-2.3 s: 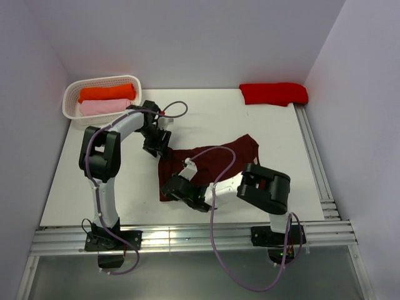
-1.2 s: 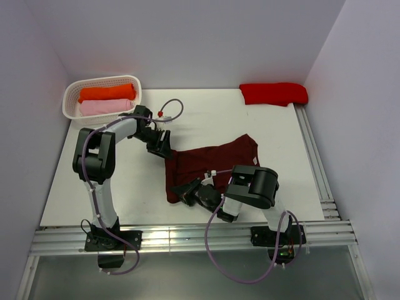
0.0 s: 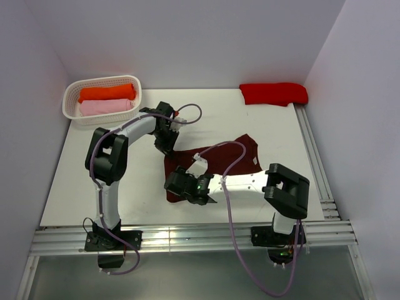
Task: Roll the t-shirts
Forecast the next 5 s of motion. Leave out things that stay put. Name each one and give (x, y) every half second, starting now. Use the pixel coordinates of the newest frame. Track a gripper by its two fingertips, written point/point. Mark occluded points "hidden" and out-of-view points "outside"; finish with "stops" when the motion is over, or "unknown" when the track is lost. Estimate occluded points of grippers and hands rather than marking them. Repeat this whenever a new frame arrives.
robot's left gripper: (170, 157)/(171, 157) (170, 157)/(171, 157) (170, 157)/(171, 157) (169, 156)/(173, 158) (169, 146)/(178, 149) (166, 158)/(173, 159) (171, 159)/(175, 158) stops
robot's right gripper: (170, 185)/(183, 190) (162, 174)/(173, 175) (161, 174)/(171, 174) (172, 178)/(177, 178) (177, 180)/(180, 180) (174, 178)/(175, 178) (172, 176)/(176, 179) (175, 185)/(182, 188) (174, 194)/(181, 197) (164, 181)/(175, 183) (165, 173)/(176, 172)

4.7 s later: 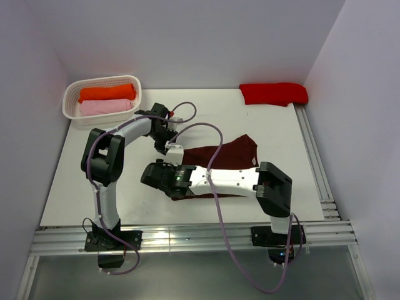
dark maroon t-shirt: (218, 170) (218, 170) (219, 170) (218, 170) (216, 171) (213, 171) (210, 172) (207, 172) stops
robot's left gripper: (172, 158)/(174, 158) (172, 158)/(174, 158) (172, 158)/(175, 158) (172, 157)/(176, 158) (167, 139)/(176, 141) (162, 153)/(170, 154) (166, 158)/(169, 158) (166, 159)/(168, 159) (166, 159)/(168, 159) (165, 159)/(168, 159) (162, 157)/(170, 158)
robot's right gripper: (160, 177)/(171, 177) (166, 172)/(177, 171) (169, 175)/(179, 174) (176, 178)/(180, 178) (176, 181)/(179, 181) (167, 176)/(169, 178) (162, 174)/(168, 179) (165, 180)/(176, 185) (161, 188)/(172, 191) (170, 193)/(172, 194) (170, 195)/(171, 196)

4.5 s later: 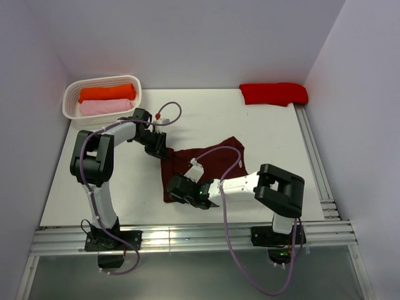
robot's left gripper: (165, 159)/(168, 159) (162, 156)/(170, 157) (163, 160)/(168, 159) (166, 160)/(166, 160) (167, 160)/(167, 160) (167, 160)/(167, 160) (166, 160)/(167, 160) (161, 152)/(169, 154) (161, 156)/(167, 156) (165, 161)/(169, 160) (170, 161)/(170, 161)
robot's right gripper: (170, 193)/(172, 194) (170, 195)/(171, 196) (168, 197)/(168, 197) (162, 192)/(171, 198) (167, 188)/(181, 191) (160, 182)/(173, 182) (168, 185)/(171, 185) (173, 187)/(174, 187) (173, 187)/(174, 188) (170, 188)/(171, 189) (162, 184)/(172, 189)

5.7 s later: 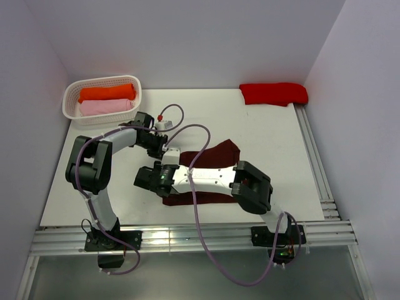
robot's left gripper: (169, 161)/(170, 161) (170, 161)/(170, 161) (170, 161)/(171, 161) (167, 158)/(175, 160) (162, 153)/(169, 154) (163, 158)/(165, 158) (164, 159)/(164, 159) (164, 159)/(164, 159) (165, 159)/(165, 159) (165, 159)/(166, 159) (163, 151)/(171, 153)
robot's right gripper: (163, 179)/(176, 180) (160, 178)/(173, 178) (166, 185)/(178, 184) (170, 186)/(173, 186) (166, 183)/(168, 184) (161, 183)/(164, 185) (157, 180)/(168, 184) (154, 178)/(164, 179) (159, 182)/(170, 182) (163, 187)/(170, 187) (172, 186)/(175, 187)

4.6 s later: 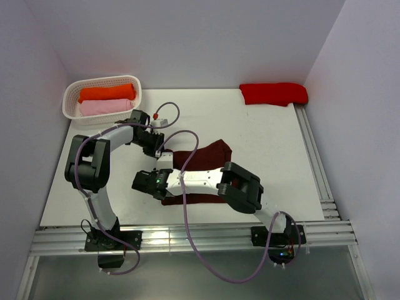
dark maroon t-shirt: (199, 175) (201, 175) (202, 175) (199, 176) (191, 174) (191, 174) (191, 174) (191, 174) stops
robot's left gripper: (164, 159)/(166, 159) (162, 151)/(170, 152) (168, 164)/(173, 164) (169, 163)/(170, 163) (161, 161)/(161, 161) (161, 161)/(162, 161) (161, 161)/(162, 161) (162, 161)/(163, 161) (161, 159)/(167, 160) (165, 142)/(173, 144) (164, 157)/(170, 157)
robot's right gripper: (164, 187)/(169, 187) (172, 186)/(175, 186) (172, 185)/(174, 187) (166, 184)/(168, 185) (155, 181)/(162, 185) (154, 179)/(167, 182) (150, 173)/(161, 174) (153, 177)/(163, 177) (158, 183)/(166, 183) (166, 184)/(169, 184) (168, 183)/(170, 185)

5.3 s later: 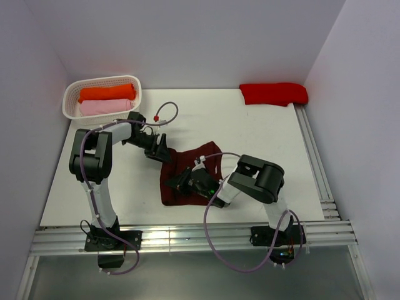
dark maroon t-shirt: (193, 176) (191, 176) (190, 176) (190, 176) (190, 176) (190, 176) (191, 176) (192, 176) (193, 176) (183, 176) (179, 176)
robot's left gripper: (165, 161)/(172, 161) (166, 159)/(168, 160) (165, 159)/(167, 160) (166, 160)/(167, 160) (166, 160)/(168, 160) (166, 160)/(168, 160) (166, 160)/(169, 161) (165, 159)/(172, 161) (165, 149)/(174, 151) (156, 144)/(165, 144) (152, 153)/(162, 154)
robot's right gripper: (165, 183)/(166, 185) (159, 181)/(164, 185) (156, 189)/(169, 191) (155, 178)/(168, 179) (154, 172)/(166, 172) (152, 172)/(163, 172) (156, 175)/(166, 175) (159, 176)/(170, 177) (166, 177)/(170, 177) (158, 177)/(161, 178) (156, 178)/(159, 180)

